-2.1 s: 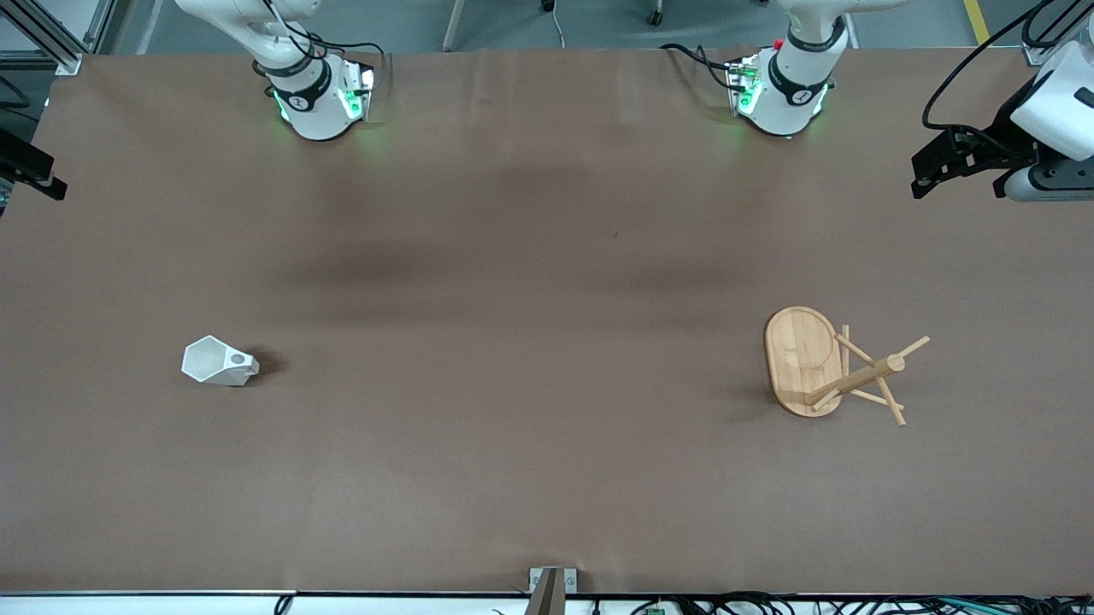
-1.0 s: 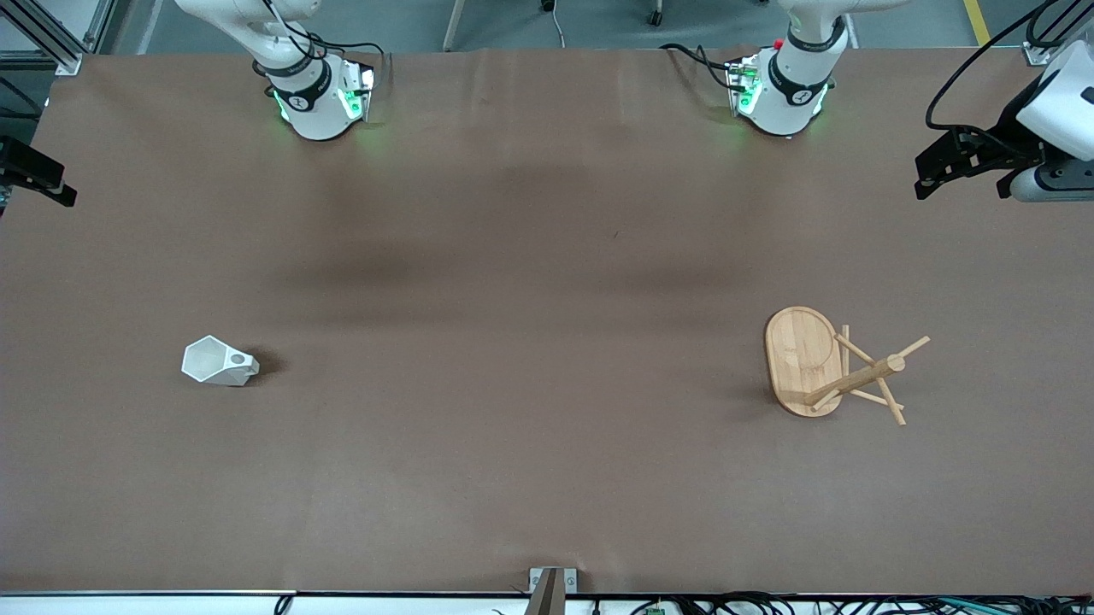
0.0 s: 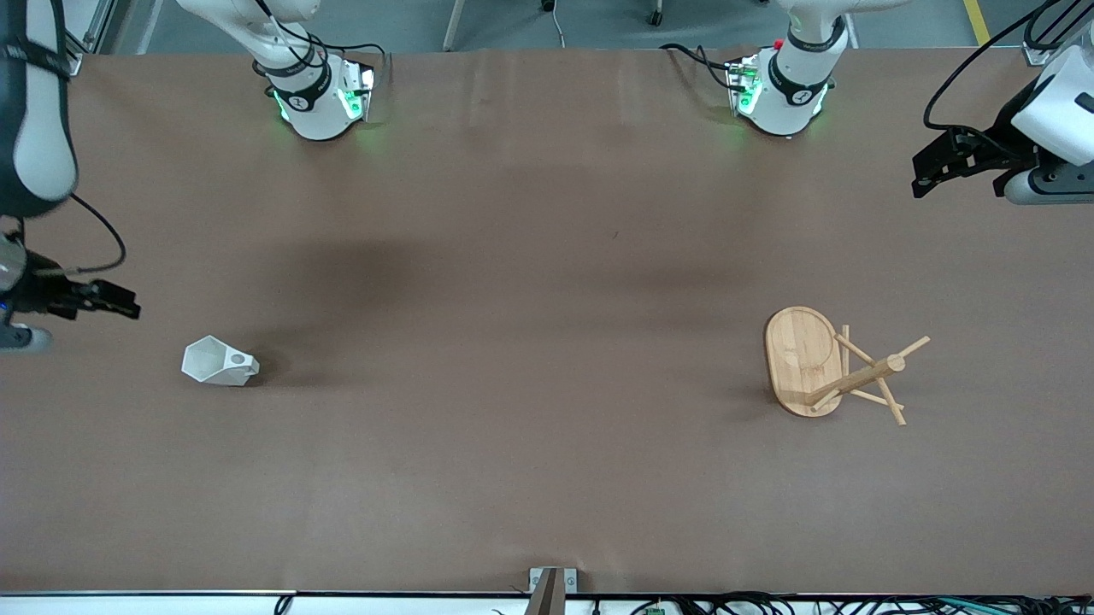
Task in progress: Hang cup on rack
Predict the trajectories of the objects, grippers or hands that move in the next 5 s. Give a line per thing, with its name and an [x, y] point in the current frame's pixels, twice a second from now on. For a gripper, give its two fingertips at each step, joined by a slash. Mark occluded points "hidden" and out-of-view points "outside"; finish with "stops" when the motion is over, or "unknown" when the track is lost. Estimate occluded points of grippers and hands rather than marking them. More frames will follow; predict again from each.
white faceted cup: [219, 362] [219, 362] [219, 362] [218, 363] [214, 369] [261, 360] [370, 335] [454, 303] [483, 263] [508, 223] [509, 217]
robot's left gripper: [918, 192]/[994, 190] [920, 189]/[995, 187] [918, 192]/[992, 190] [915, 195]/[989, 193] [916, 195]/[990, 193] [916, 195]/[990, 193] [846, 179]/[919, 199] [721, 132]/[783, 176] [599, 138]/[636, 195] [578, 181]/[600, 238] [552, 169]/[575, 226]
robot's right gripper: [77, 314]/[134, 313] [122, 349]/[169, 347] [157, 356]/[196, 355] [188, 355]/[203, 355] [182, 364]/[185, 364] [233, 358]/[235, 358] [343, 334]/[345, 334] [428, 303]/[430, 302] [482, 262]/[483, 261] [490, 228]/[490, 227] [488, 224]/[488, 223]

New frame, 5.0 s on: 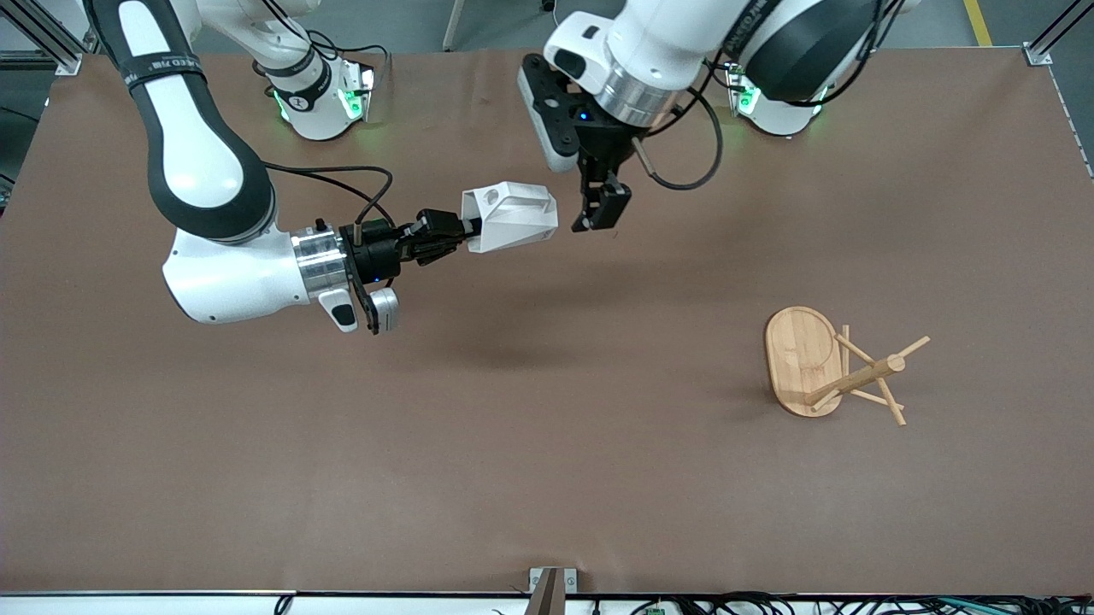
white faceted cup: [509, 217] [511, 215] [511, 212] [512, 211] [524, 226] [574, 272] [653, 303] [703, 313] [752, 322] [787, 328] [785, 326]
robot's left gripper: [554, 169]/[576, 227] [532, 169]/[554, 226] [529, 180]/[550, 235] [531, 195]/[547, 235] [541, 205]/[562, 245] [579, 238]/[613, 273] [638, 265]/[683, 284] [700, 282]/[746, 288] [729, 294]/[772, 294] [754, 300]/[793, 299] [766, 295]/[804, 304]
robot's right gripper: [488, 224]/[488, 223] [491, 222]/[491, 221] [493, 220]/[494, 219] [493, 219]/[493, 217] [486, 233]/[488, 219] [365, 285]/[380, 260] [196, 289]/[235, 270] [40, 254]/[107, 240] outside/[56, 213] outside/[56, 200] outside/[64, 200]

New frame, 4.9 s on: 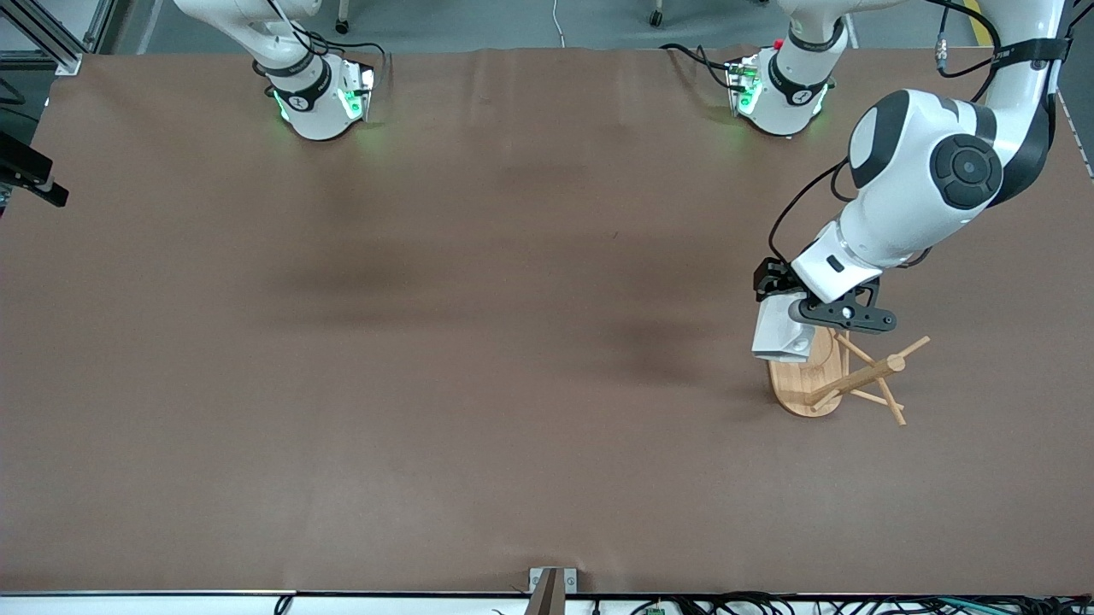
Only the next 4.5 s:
white faceted cup: [783, 326] [793, 323] [805, 334] [816, 345] [823, 348] [836, 360] stops
robot's left gripper: [762, 296]/[801, 303] [780, 291]/[817, 304] [792, 303]/[829, 318] [805, 313]/[842, 328] [808, 314]/[844, 329] [817, 326]/[860, 341] [834, 315]/[891, 327] [873, 280]/[936, 289] [930, 214]/[998, 220] [945, 175]/[1021, 179]
robot's right gripper: outside/[63, 200] outside/[66, 204] outside/[71, 210] outside/[72, 216] outside/[71, 218] stops

